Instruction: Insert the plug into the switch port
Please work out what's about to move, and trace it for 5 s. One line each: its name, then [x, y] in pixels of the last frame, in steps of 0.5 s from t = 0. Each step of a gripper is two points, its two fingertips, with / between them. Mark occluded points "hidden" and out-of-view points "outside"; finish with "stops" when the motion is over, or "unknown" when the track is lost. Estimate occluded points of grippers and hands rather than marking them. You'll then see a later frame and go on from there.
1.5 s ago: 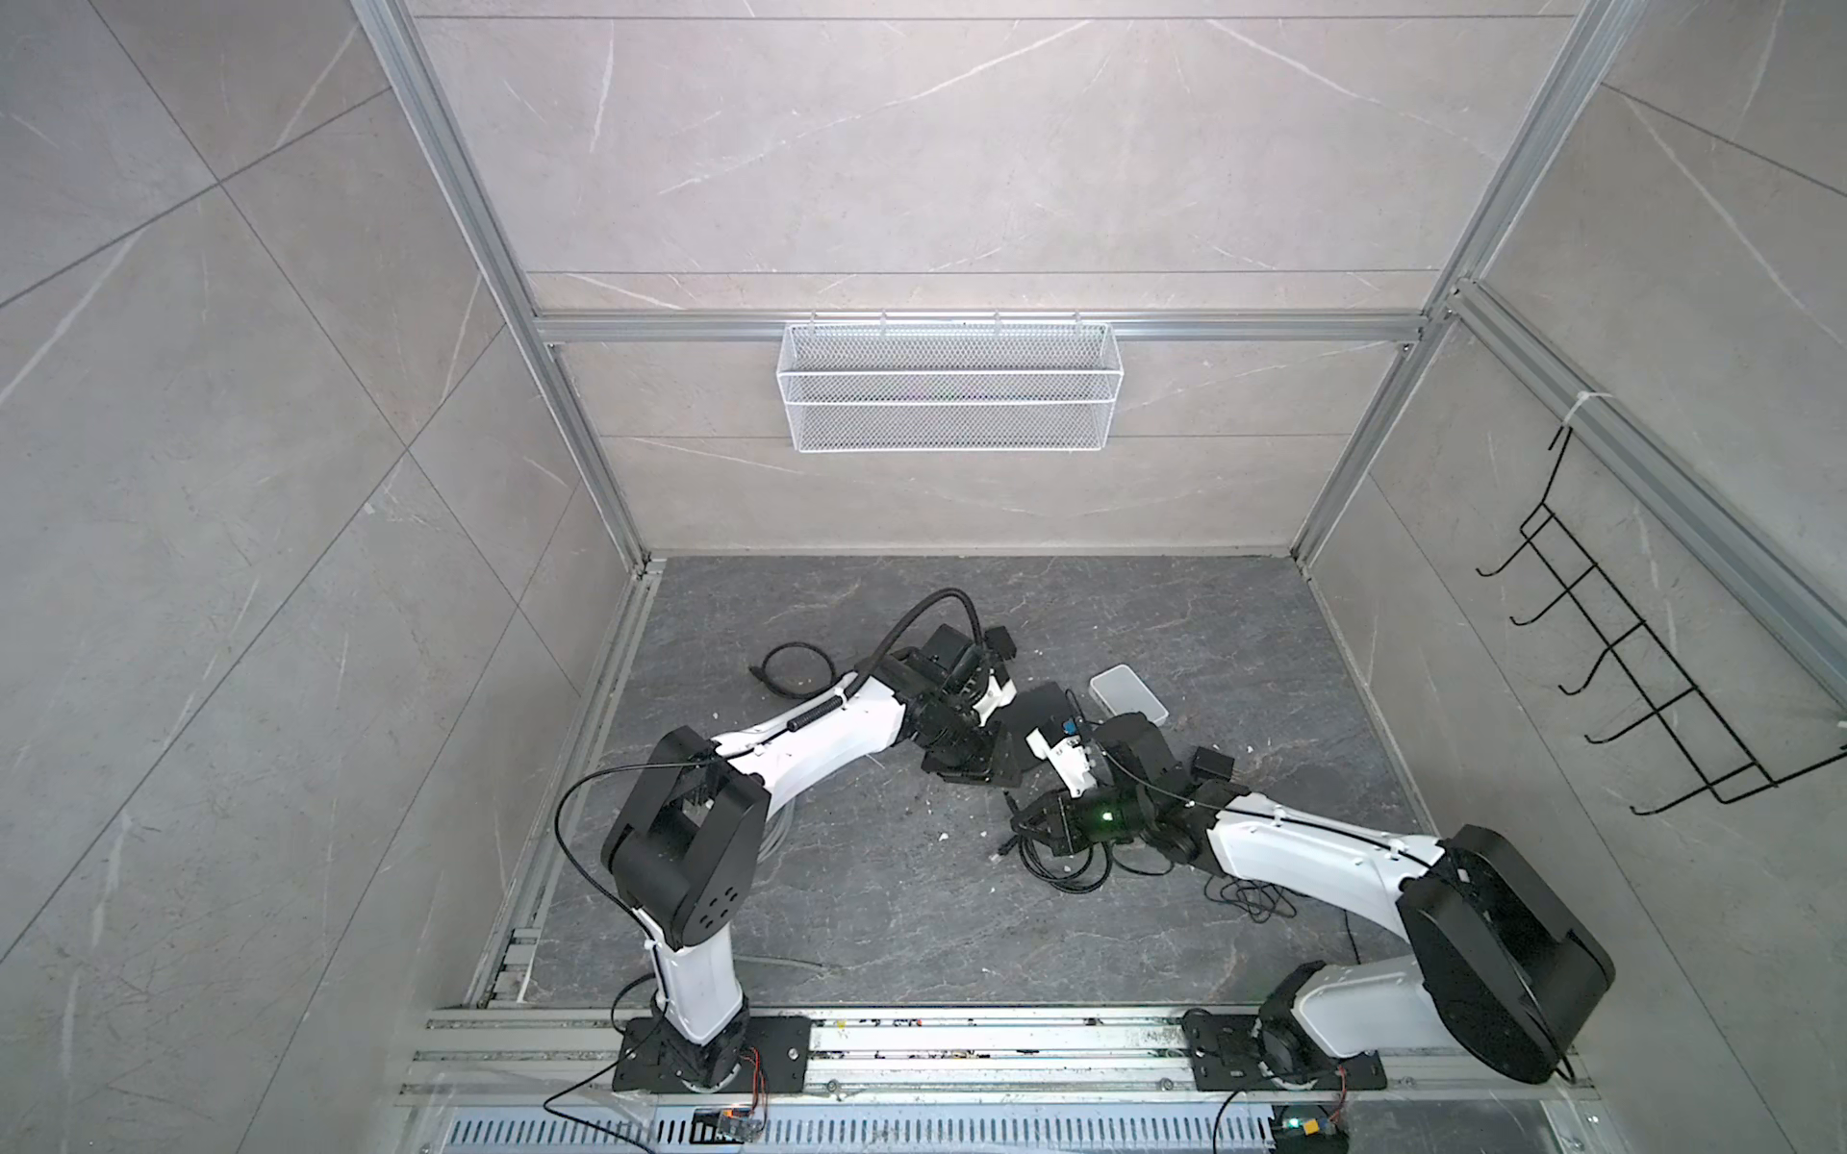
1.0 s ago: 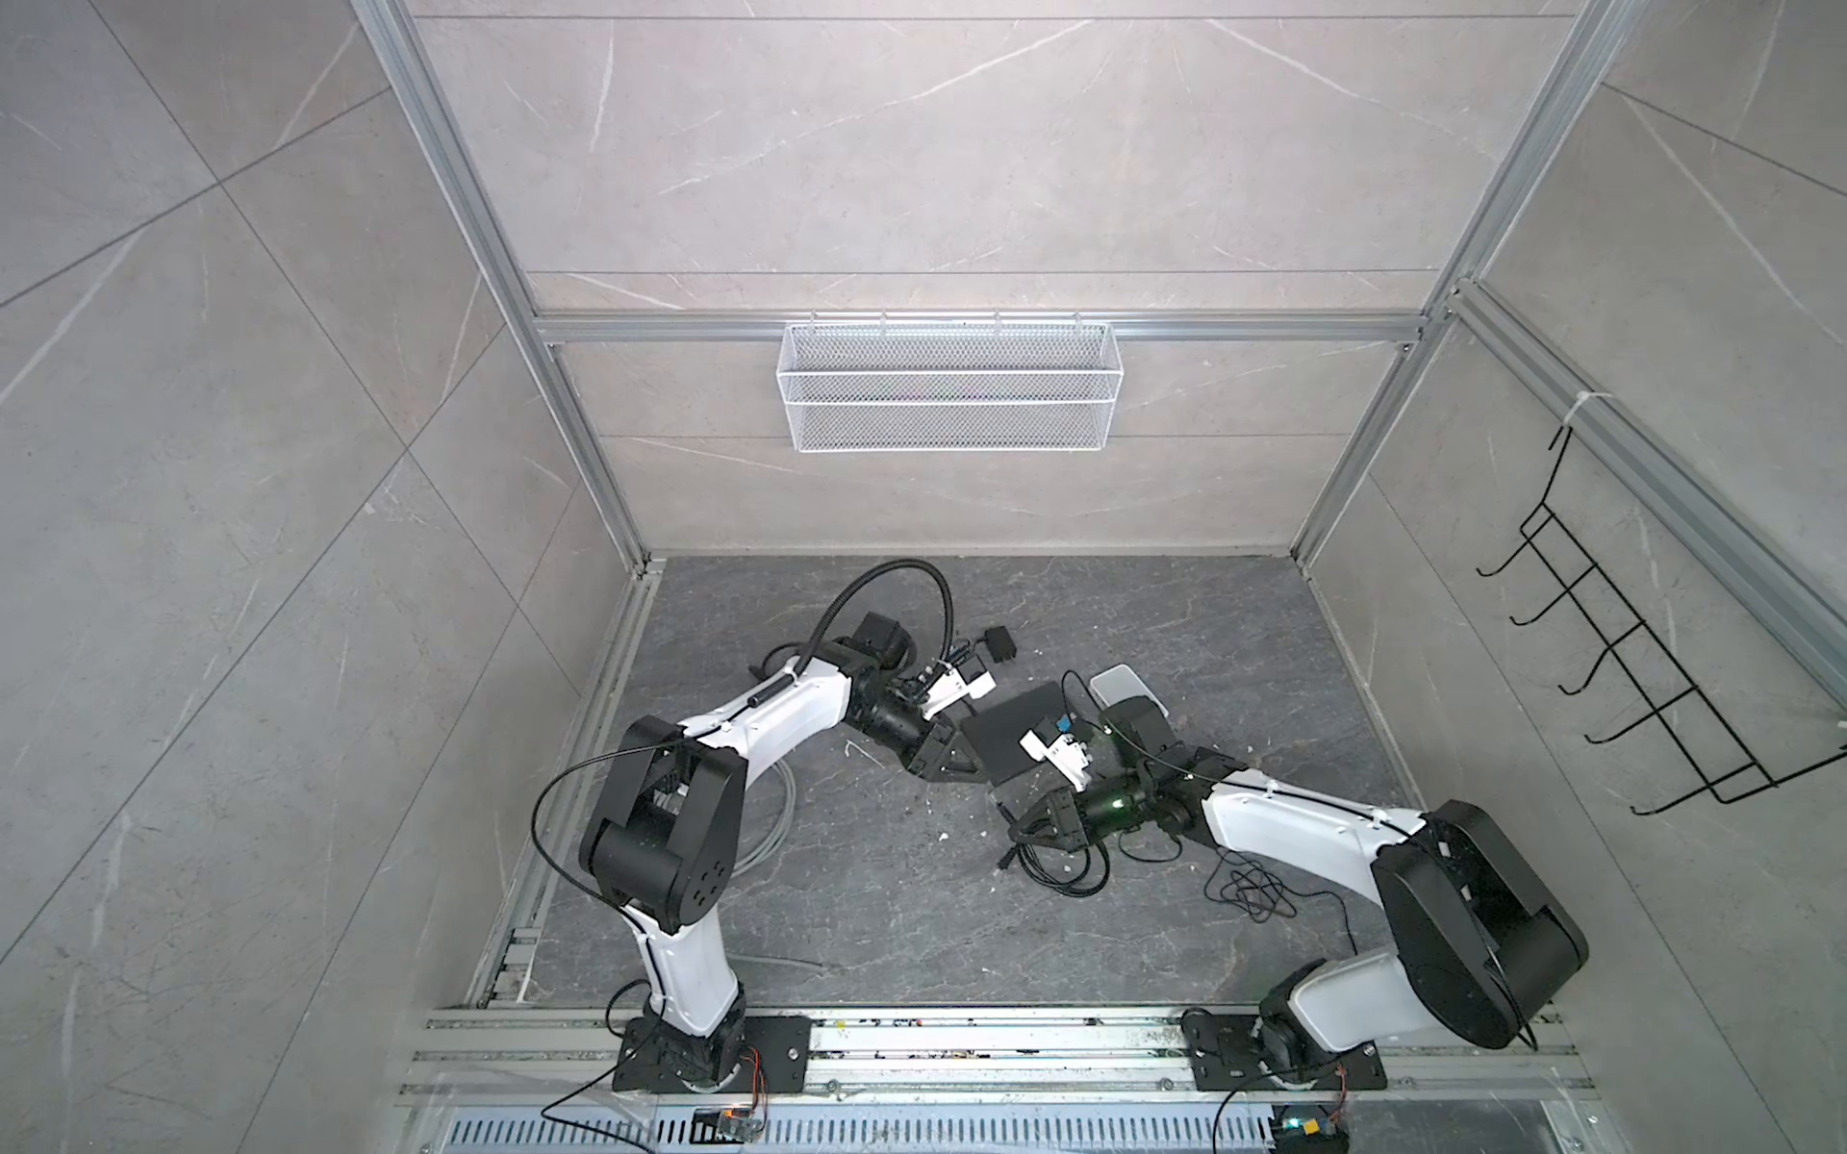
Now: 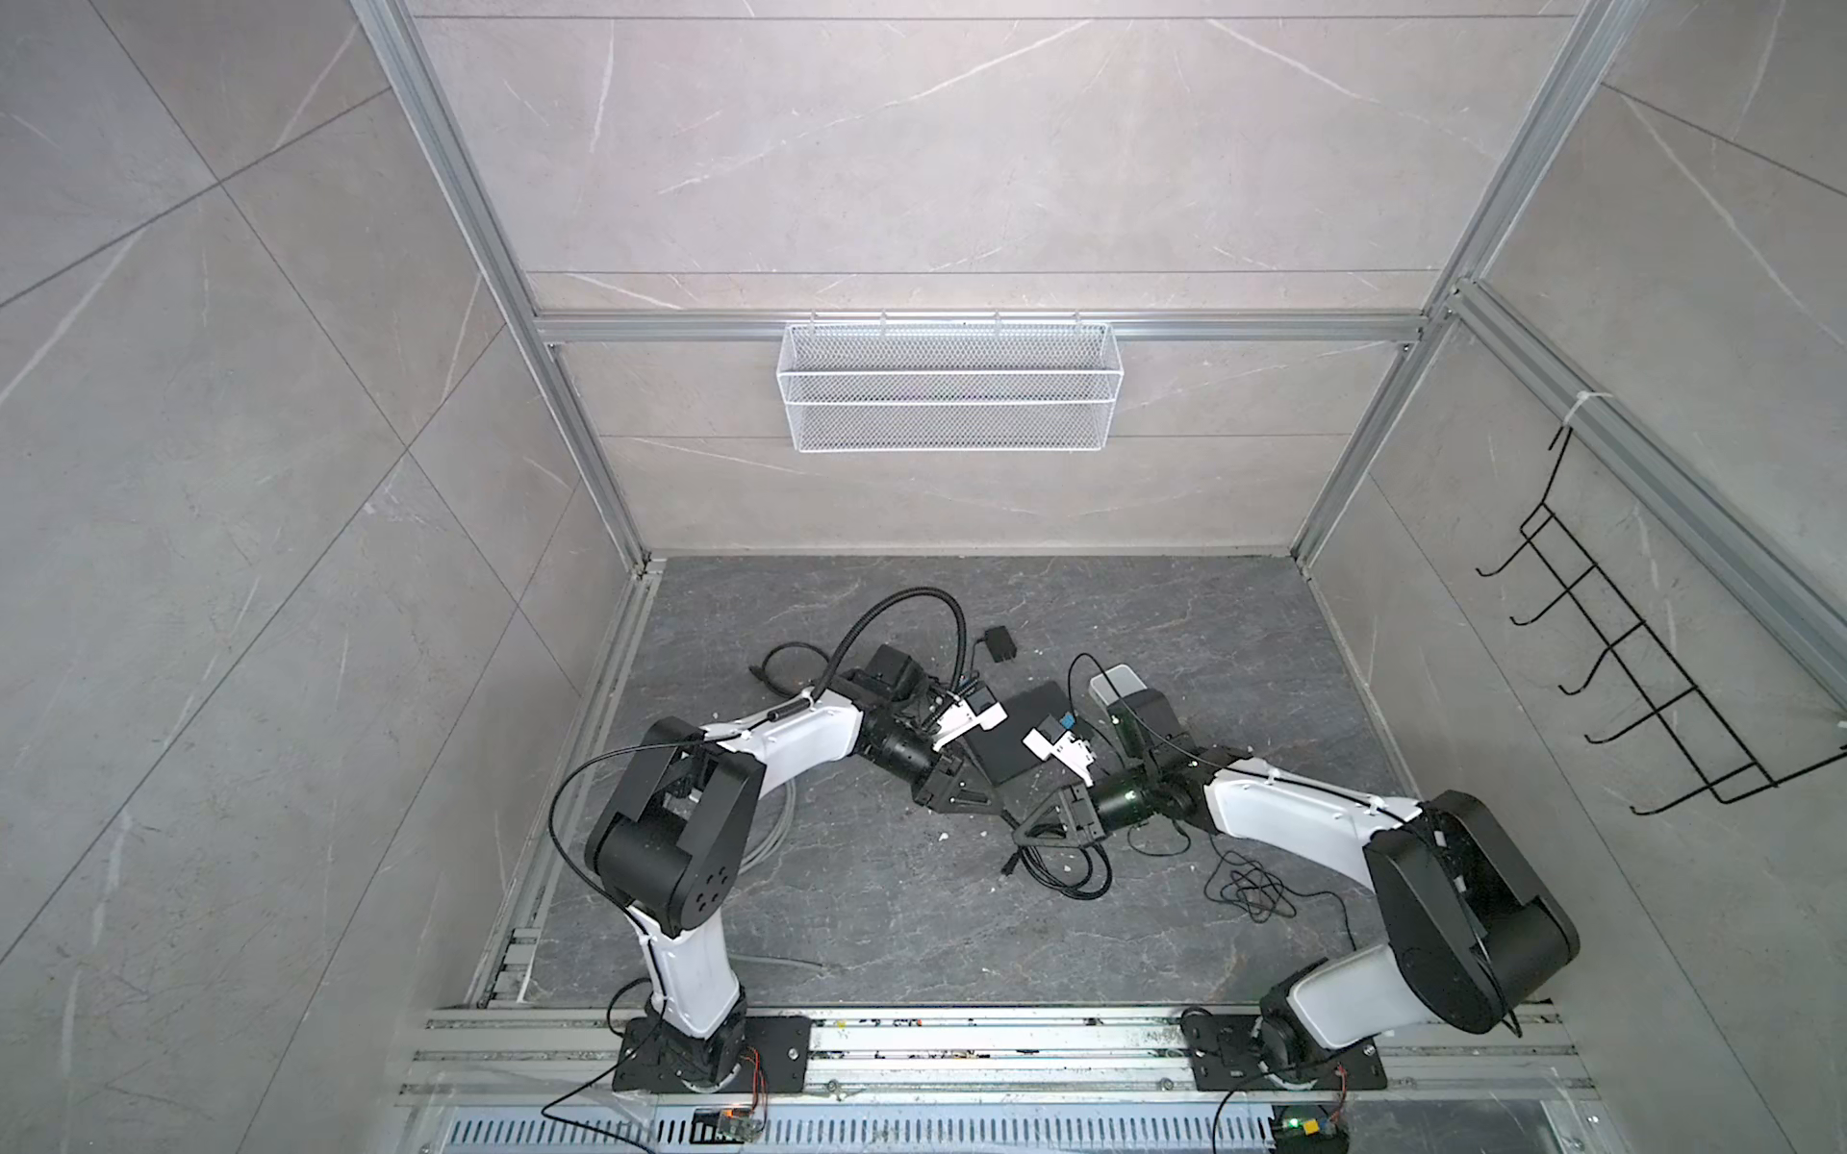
robot's left gripper: [996, 800]/[1000, 809] [998, 798]/[1000, 801] [1002, 798]/[1003, 799] [1002, 793]/[1003, 793] [1006, 788]/[1008, 787] [1008, 788]/[1009, 788] [1008, 788]/[1009, 787] [1008, 788]/[1010, 787] [975, 724]/[988, 722] [961, 690]/[978, 692] [988, 699]/[1005, 704]
robot's right gripper: [1015, 839]/[1016, 839] [1014, 837]/[1015, 837] [1014, 814]/[1018, 814] [1026, 787]/[1045, 776] [1014, 823]/[1033, 806] [1021, 824]/[1033, 813] [1017, 815]/[1025, 808] [1019, 812]/[1024, 807] [1024, 824]/[1029, 820] [1029, 816]/[1035, 814] [1022, 800]/[1027, 798]

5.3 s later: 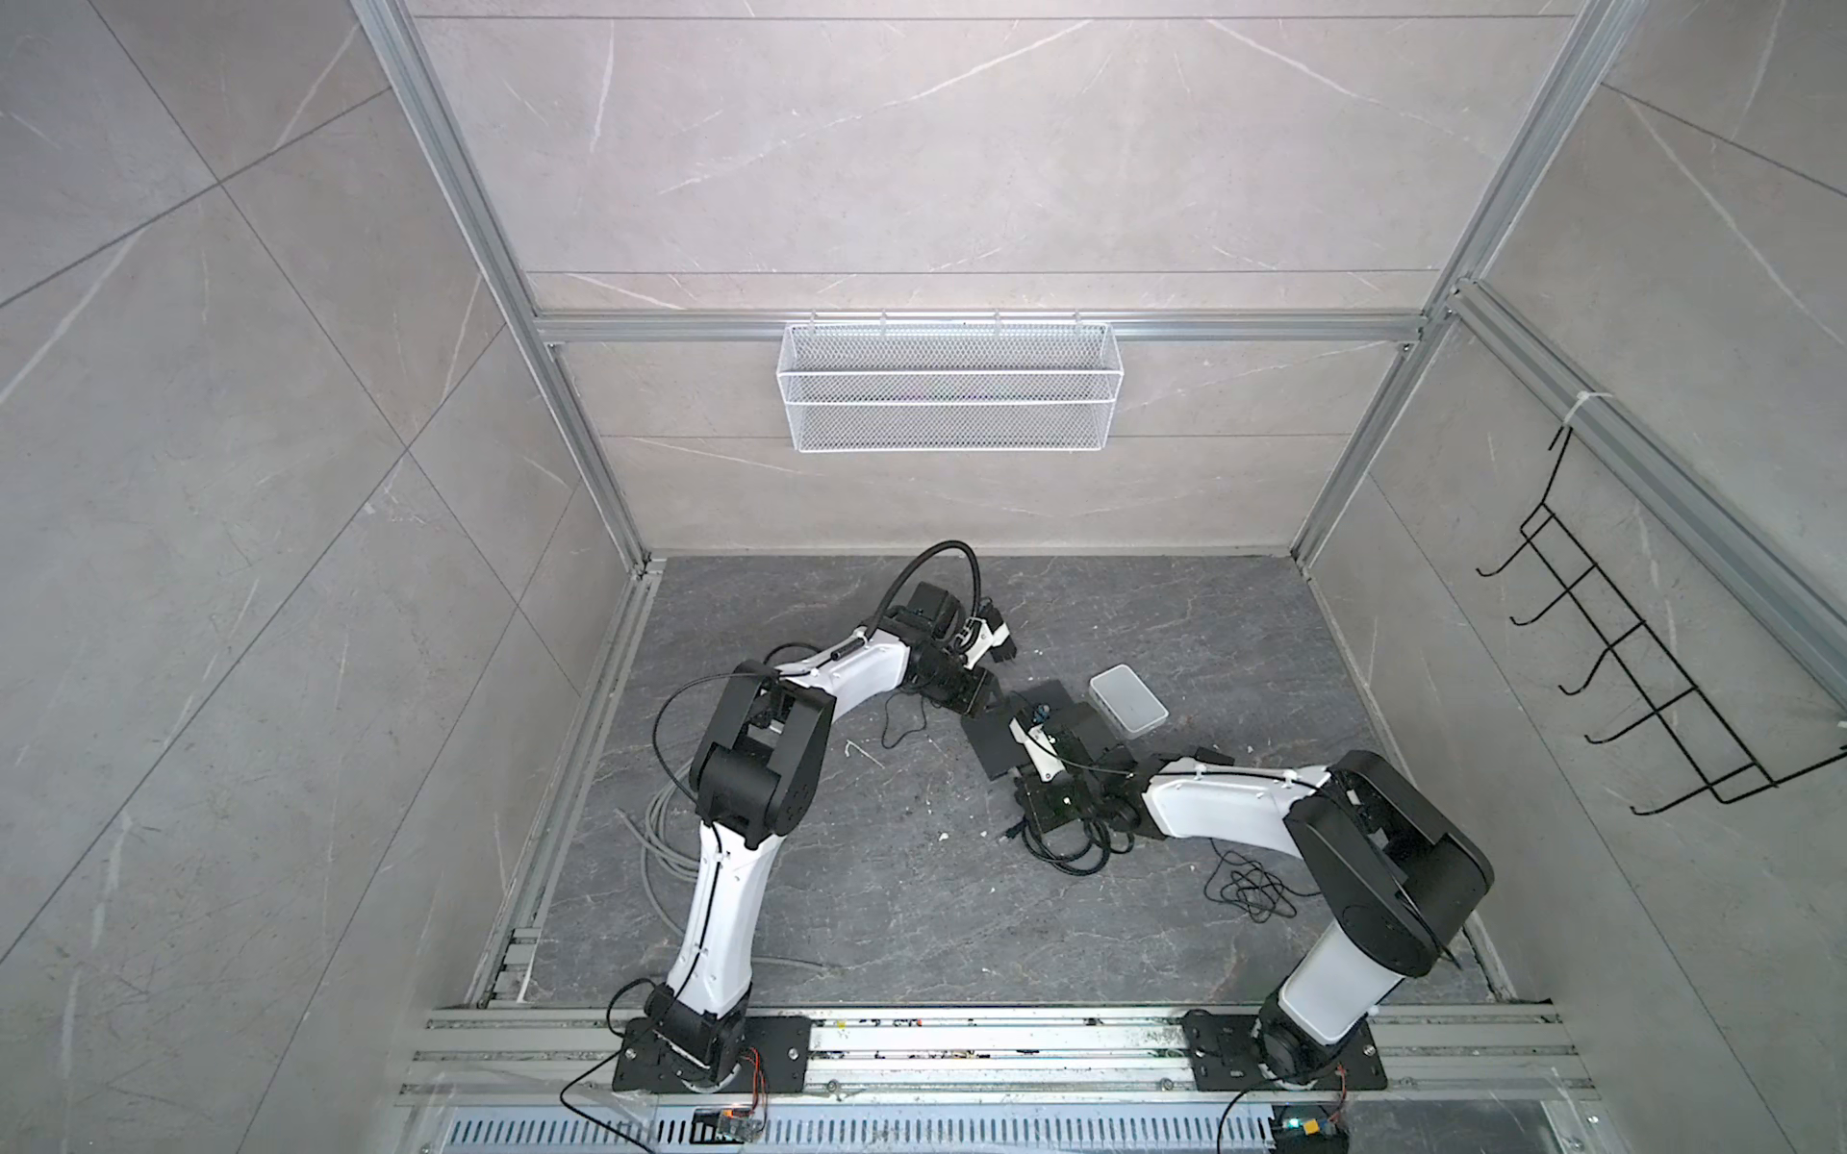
robot's left gripper: [989, 704]/[1005, 710] [985, 709]/[1002, 717] [981, 719]/[1000, 721] [1004, 765]/[1020, 760] [1009, 780]/[1024, 775] stops
robot's right gripper: [1020, 799]/[1025, 797] [1021, 801]/[1026, 799] [1030, 810]/[1035, 808] [1021, 805]/[1026, 803] [1019, 804]/[1024, 802] [1018, 802]/[1023, 799] [1025, 801]/[1040, 794] [1045, 817]/[1063, 810] [1034, 814]/[1046, 809] stops

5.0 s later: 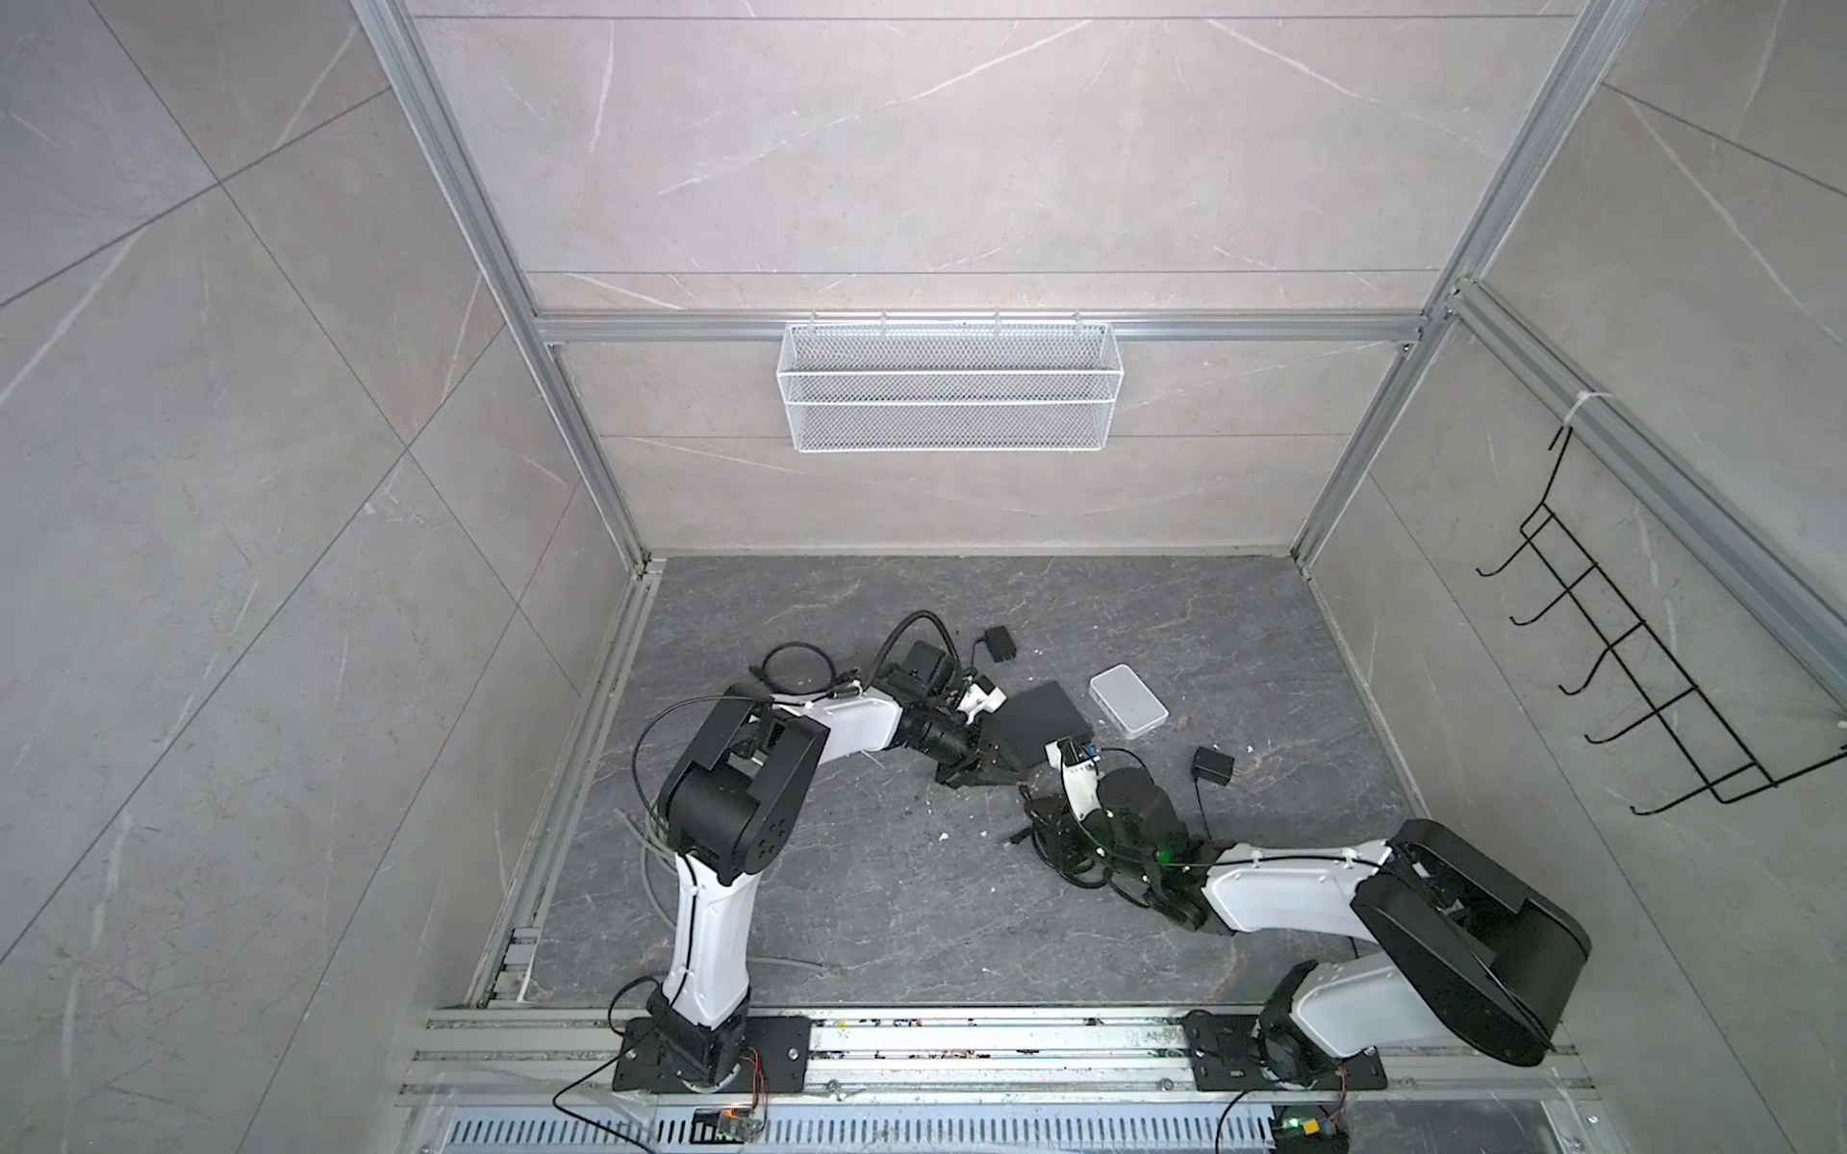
robot's left gripper: [1023, 780]/[1026, 779] [979, 694]/[997, 692] [974, 704]/[994, 708] [993, 711]/[1011, 718] [997, 711]/[1014, 718] [1001, 705]/[1014, 710] stops

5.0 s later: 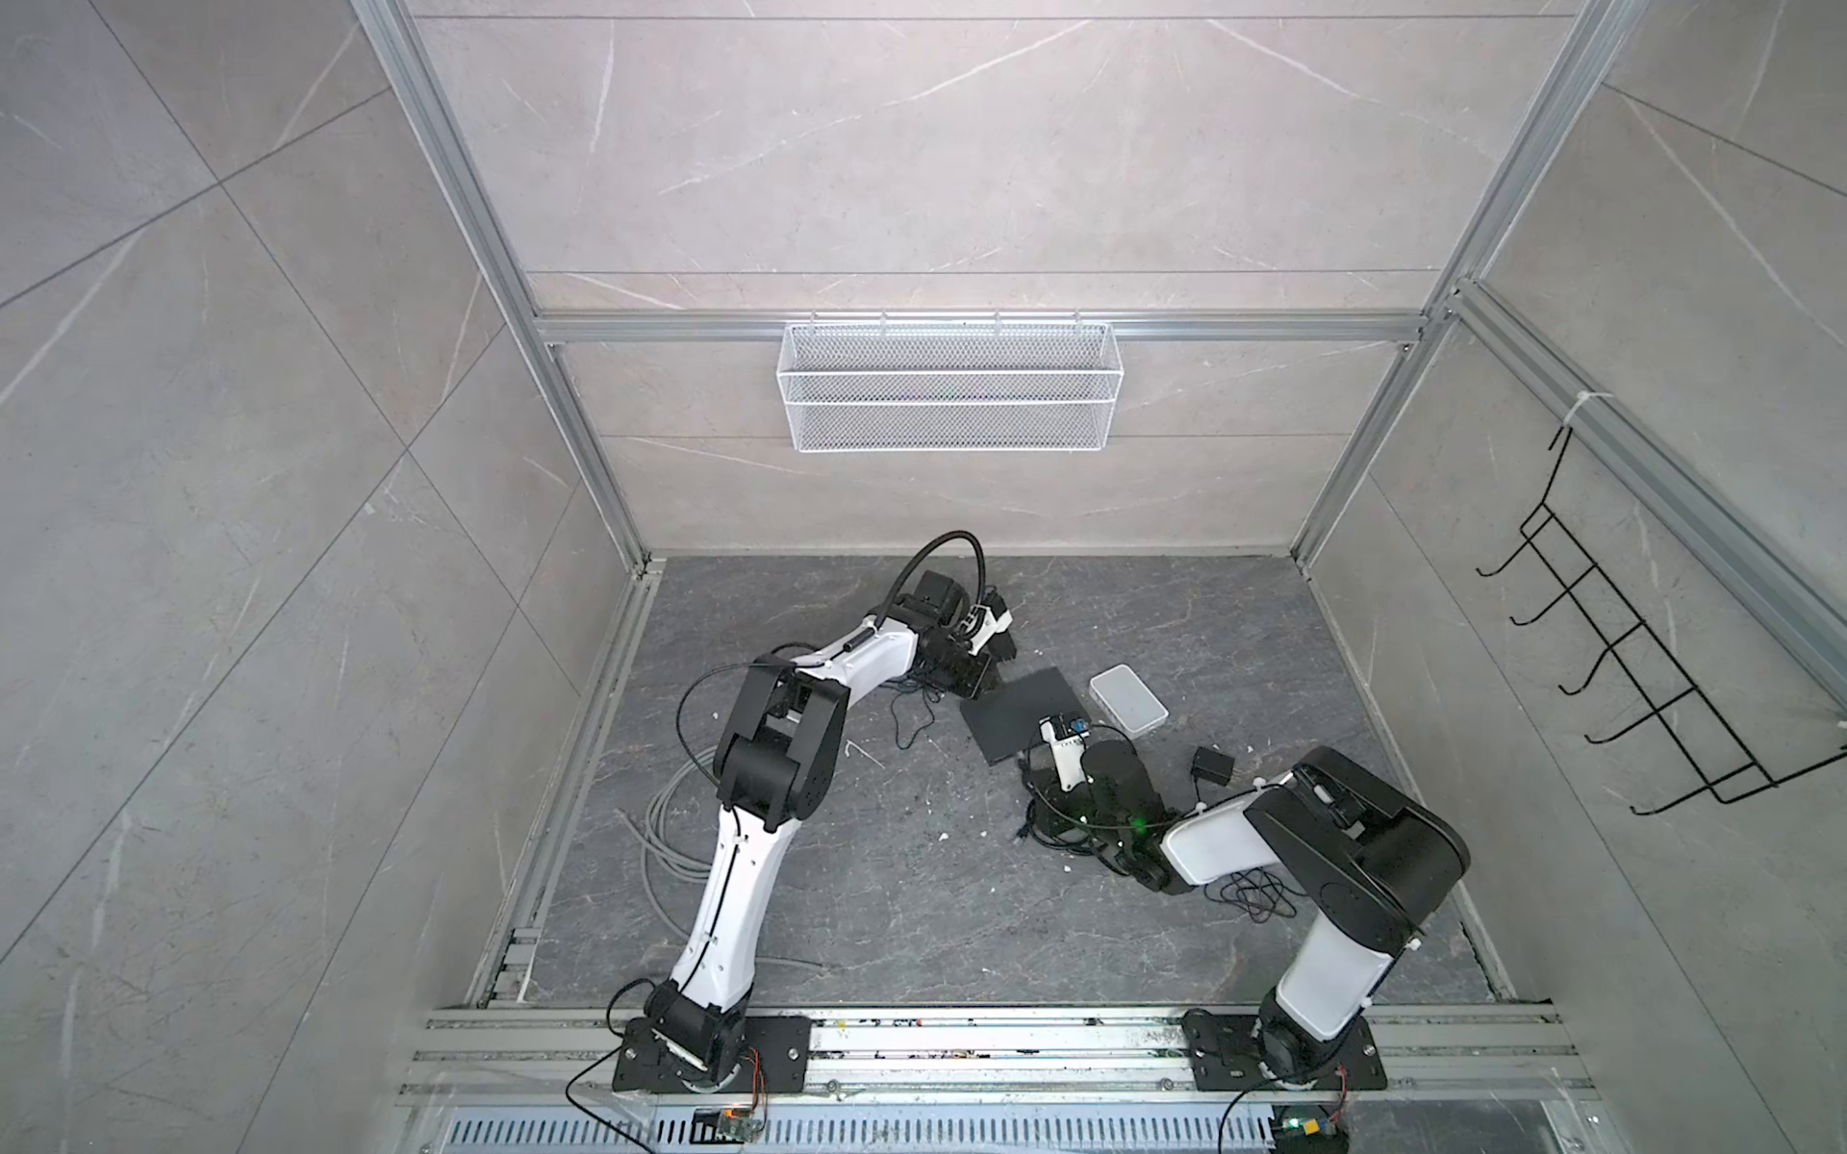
black network switch: [1025, 715] [1025, 715] [1025, 715] [1025, 715] [1024, 714] [1021, 714] [1017, 739] [1011, 749] stops
robot's left gripper: [998, 703]/[1004, 705] [998, 703]/[1004, 705] [998, 704]/[1004, 706] [999, 709]/[1004, 711] [991, 707]/[996, 709] [984, 704]/[994, 707] [979, 743]/[995, 739] [976, 718]/[992, 716] [1000, 754]/[1017, 744] [1016, 753]/[1024, 747] [1022, 757]/[1024, 755]
robot's right gripper: [1028, 777]/[1032, 775] [1028, 776]/[1032, 775] [1032, 779]/[1036, 777] [1036, 783]/[1040, 781] [1027, 774]/[1031, 772] [1043, 776]/[1047, 774] [1055, 794]/[1059, 792] [1050, 812]/[1054, 811] [1029, 779]/[1032, 777] stops

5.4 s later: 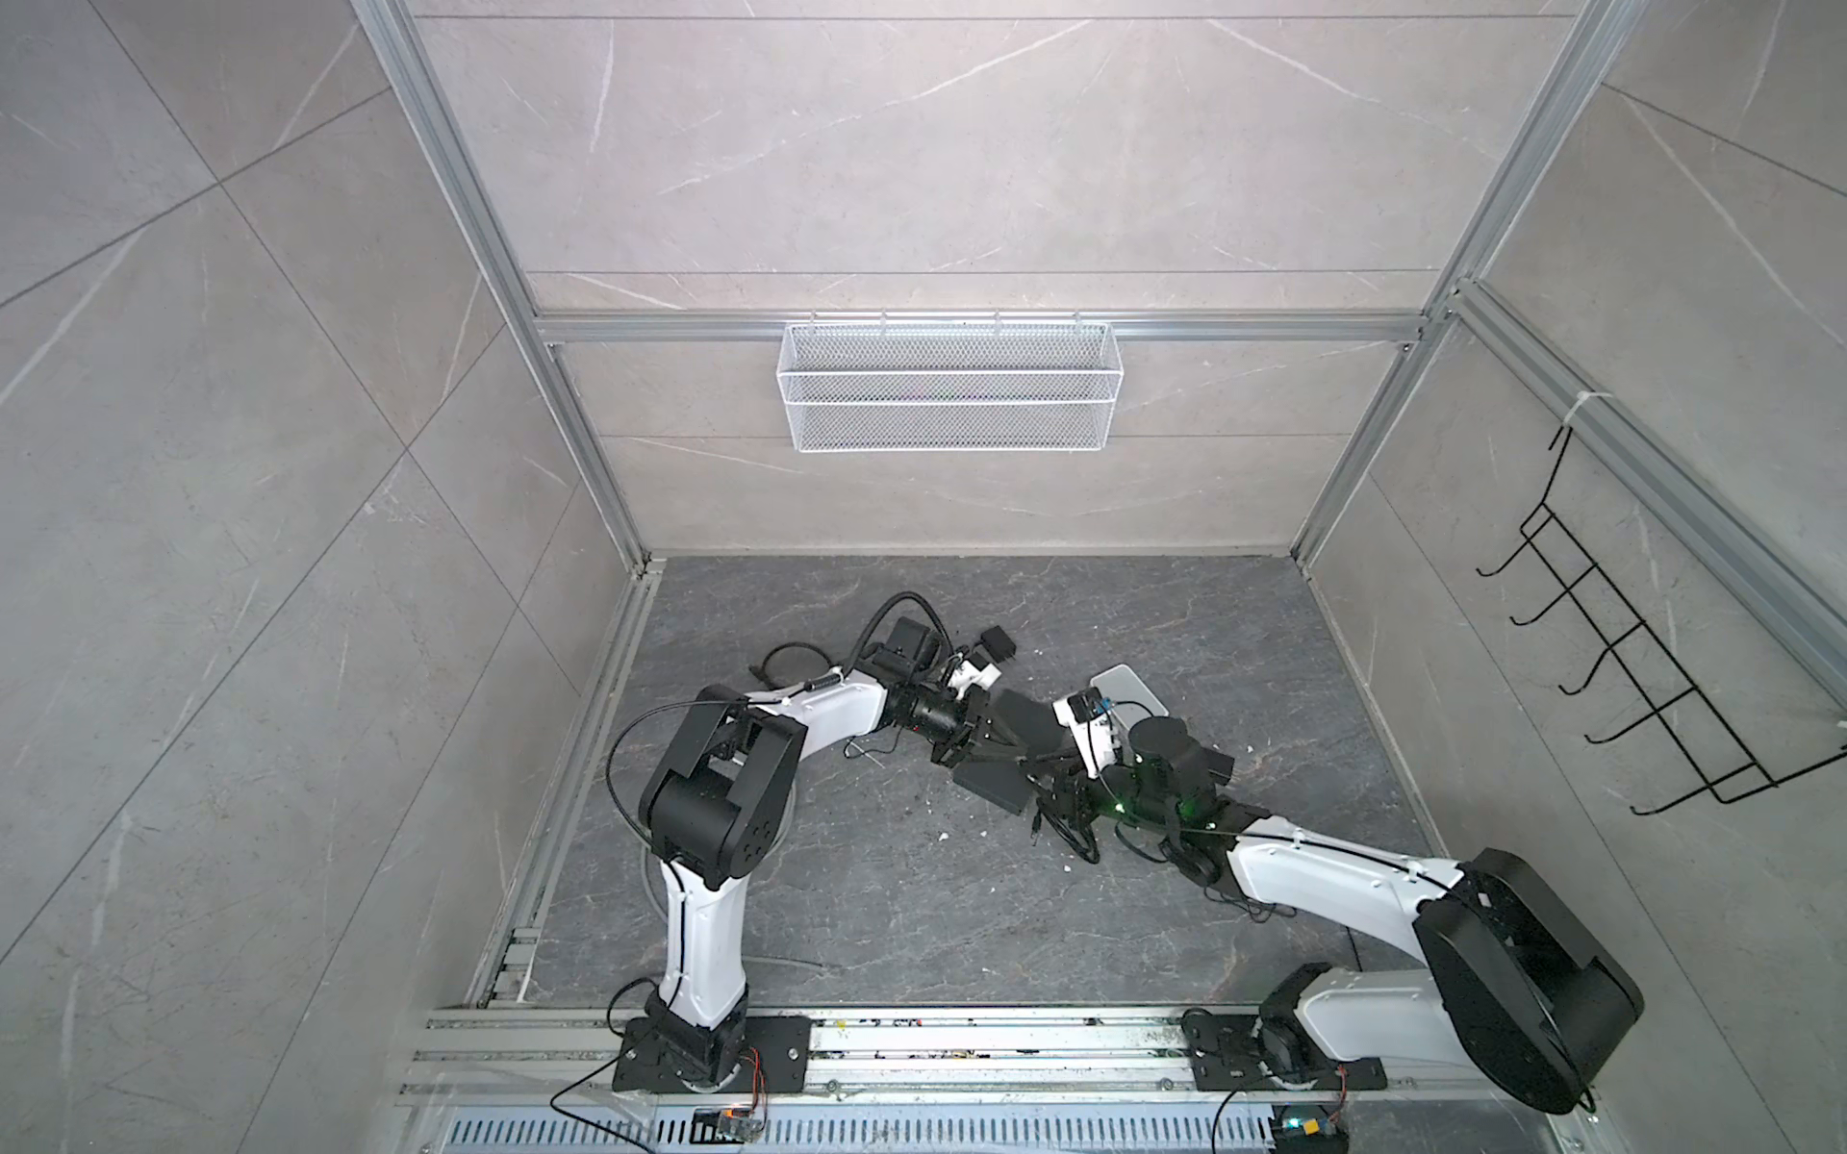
coiled black cable with plug: [1068, 816] [1068, 814] [1068, 811] [1095, 823] [1109, 835] [1096, 839] [1088, 837] [1081, 832] [1065, 829] stops
robot's left gripper: [1023, 756]/[1025, 754] [1022, 754]/[1024, 752] [1022, 752]/[1024, 750] [983, 710]/[999, 703] [981, 728]/[999, 723] [995, 727]/[1010, 723] [999, 724]/[1013, 721] [989, 730]/[1001, 728] [986, 732]/[997, 731] stops
robot's right gripper: [1021, 771]/[1036, 760] [1019, 766]/[1034, 758] [1019, 760]/[1024, 757] [1047, 789]/[1053, 786] [1050, 798]/[1056, 795] [1032, 806]/[1038, 803] [1024, 800]/[1030, 797] stops

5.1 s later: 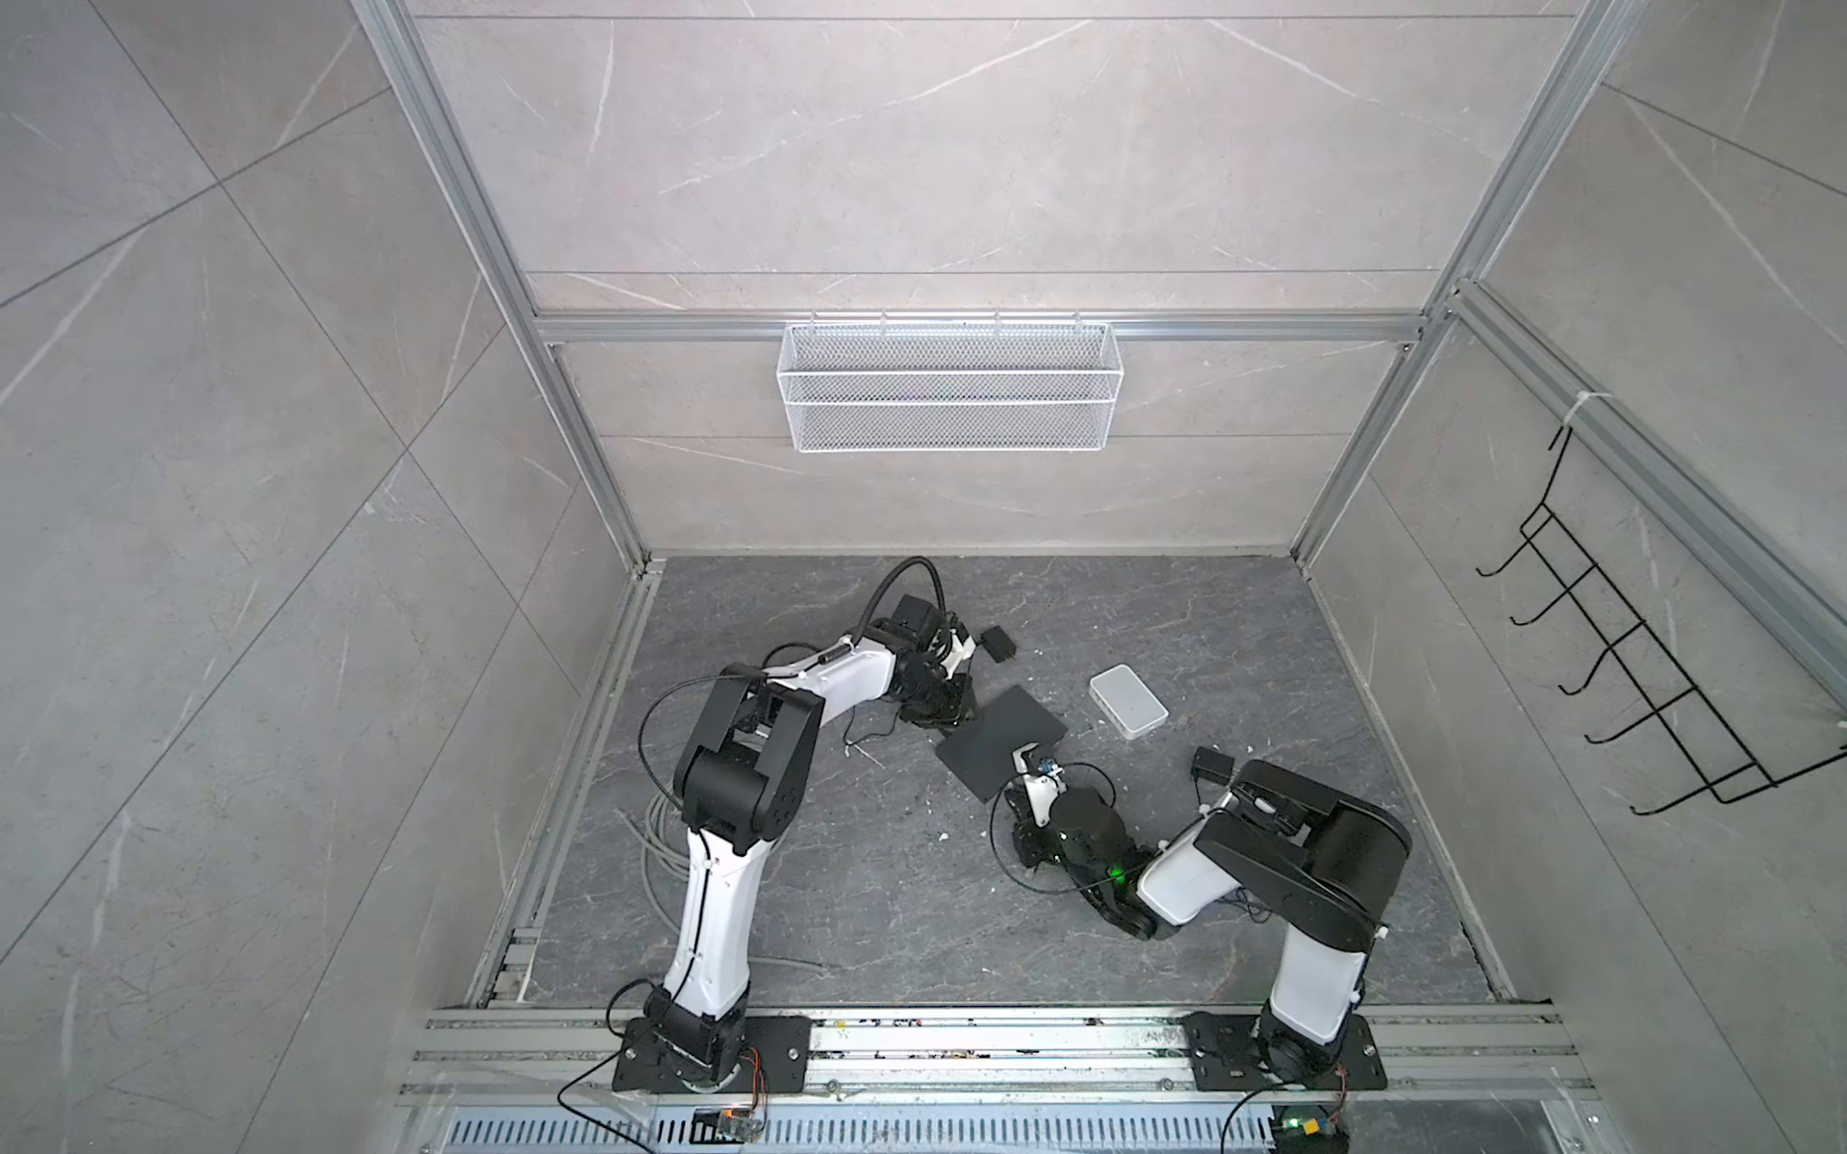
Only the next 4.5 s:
coiled black cable with plug: [1050, 828] [1045, 825] [1042, 822] [1053, 828] [1076, 842] [1082, 848] [1073, 842] stops
robot's right gripper: [1010, 796]/[1016, 793] [1003, 792]/[1009, 788] [1002, 791]/[1008, 788] [1006, 813]/[1029, 801] [1027, 831]/[1052, 816] [1023, 818]/[1033, 812] [1023, 816]/[1027, 813] [1019, 812]/[1023, 809] [1011, 800]/[1015, 797] [1016, 796]/[1021, 794]

